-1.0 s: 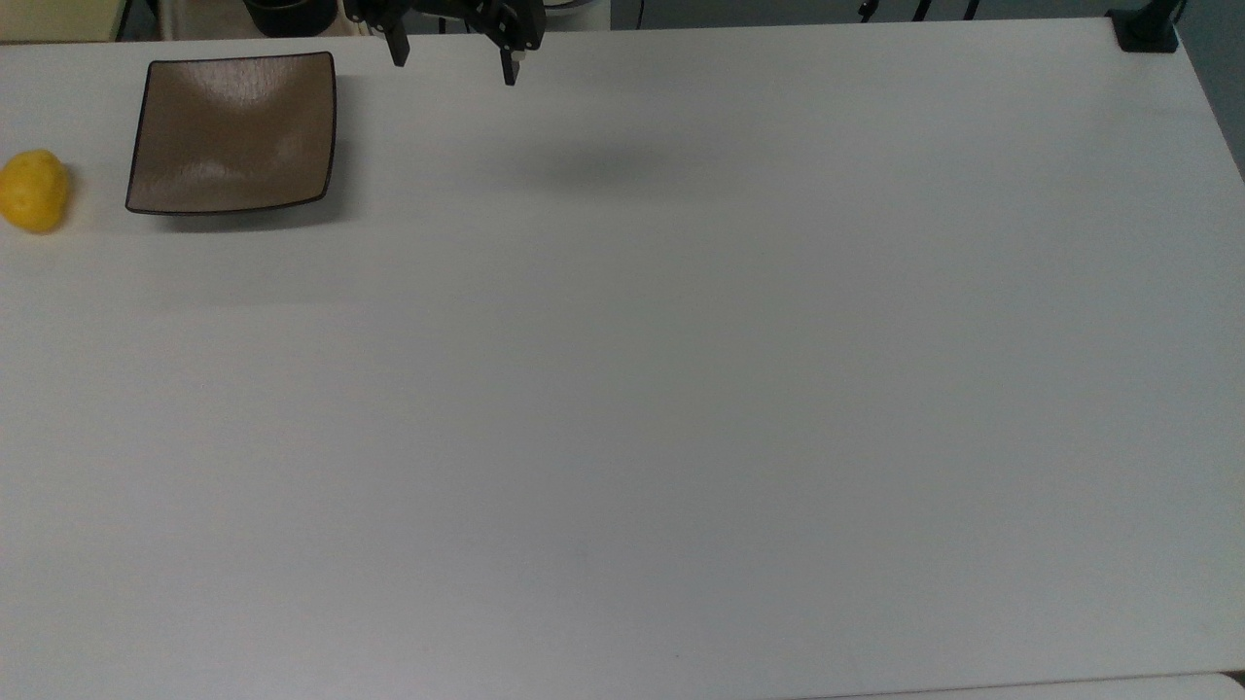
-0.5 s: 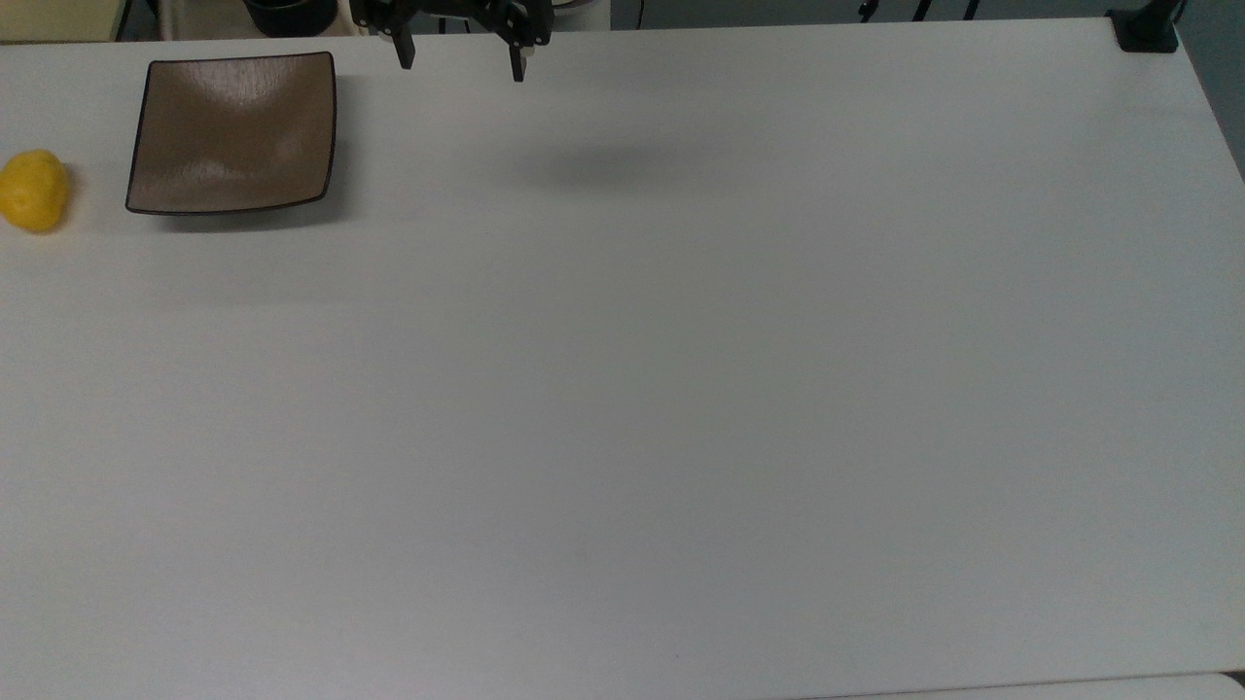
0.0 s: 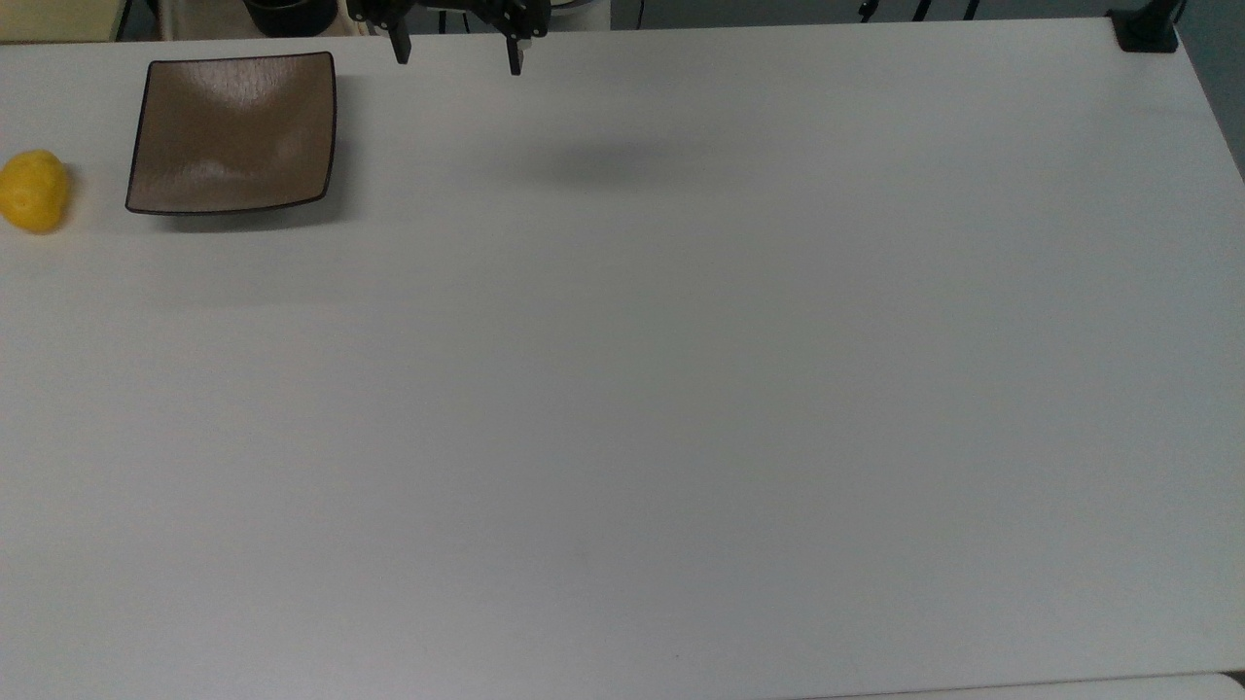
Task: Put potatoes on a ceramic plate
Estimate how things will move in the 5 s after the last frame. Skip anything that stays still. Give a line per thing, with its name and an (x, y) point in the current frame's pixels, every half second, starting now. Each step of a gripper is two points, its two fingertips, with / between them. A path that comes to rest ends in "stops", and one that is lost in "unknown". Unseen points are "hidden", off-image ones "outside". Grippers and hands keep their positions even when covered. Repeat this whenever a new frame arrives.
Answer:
yellow potato: (33, 191) (33, 191) (33, 191) (33, 191) (33, 191) (33, 191) (32, 191) (30, 194) (33, 195) (17, 191) (14, 170)
gripper: (413, 55)/(516, 65) (316, 44)/(418, 65) (138, 41)/(243, 68) (0, 22)/(114, 44) outside/(65, 81) outside/(61, 121) outside/(56, 145) outside/(68, 177) (0, 190)/(69, 191) outside/(51, 193) outside/(13, 169)

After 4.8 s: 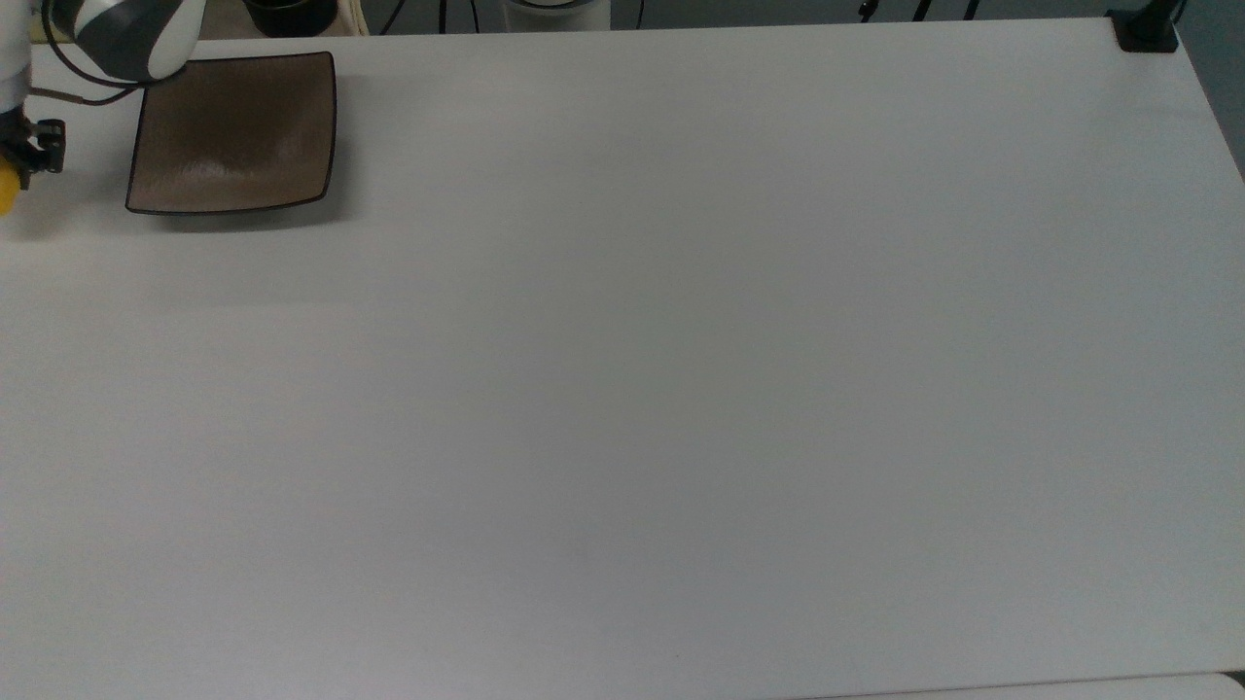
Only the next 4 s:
yellow potato: (0, 181) (31, 156) (65, 134) (135, 151) (186, 149) (239, 133) stops
gripper: outside/(21, 183) outside/(38, 149) (35, 128)/(106, 134) (116, 156)/(183, 165) (112, 152)/(200, 165) (129, 131)/(218, 143) (236, 120)/(324, 126) (320, 75)/(413, 85) (443, 54)/(543, 60)

